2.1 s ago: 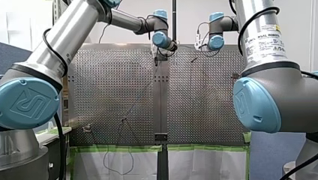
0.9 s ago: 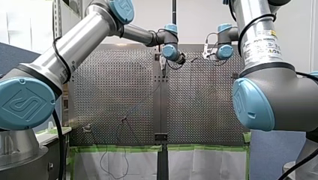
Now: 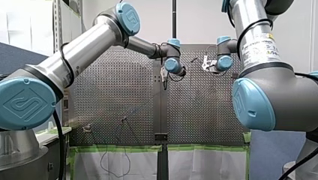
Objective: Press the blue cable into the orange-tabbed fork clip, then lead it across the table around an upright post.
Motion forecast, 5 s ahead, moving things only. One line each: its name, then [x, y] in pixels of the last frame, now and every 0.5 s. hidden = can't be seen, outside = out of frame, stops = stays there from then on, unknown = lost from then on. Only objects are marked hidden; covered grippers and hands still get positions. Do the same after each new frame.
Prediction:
blue cable: [137, 108] [139, 107] [141, 105] [145, 102] [147, 100] [150, 99] [152, 98] [155, 97] [158, 95] stops
robot's right gripper: [216, 69] [215, 73] [216, 83] [221, 96] [223, 104] [227, 106] [234, 107] [237, 117] [242, 128] [242, 136] [242, 139]

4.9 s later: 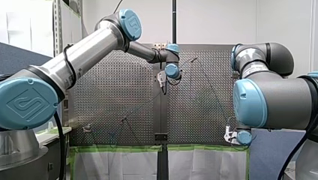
robot's left gripper: [178, 75] [177, 77] [176, 77] [172, 77] [175, 75] [176, 70] [178, 79] [179, 74] [184, 62] [190, 51] [191, 42]

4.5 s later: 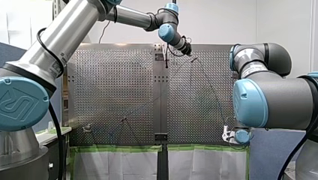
robot's left gripper: [190, 51] [191, 42] [192, 50] [190, 51] [188, 53] [183, 54] [183, 54] [181, 54] [181, 54] [181, 54] [179, 51]

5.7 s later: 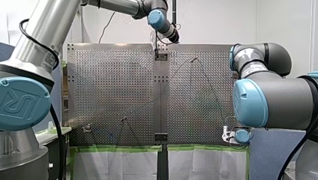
robot's left gripper: [177, 38] [175, 28] [171, 18] [169, 20] [167, 34] [164, 43] [162, 51] [159, 61] [154, 79] [148, 92] [144, 99]
robot's right gripper: [240, 139] [240, 139] [239, 139] [238, 139] [238, 139] [238, 139] [237, 139] [237, 139] [237, 139] [237, 138] [234, 137]

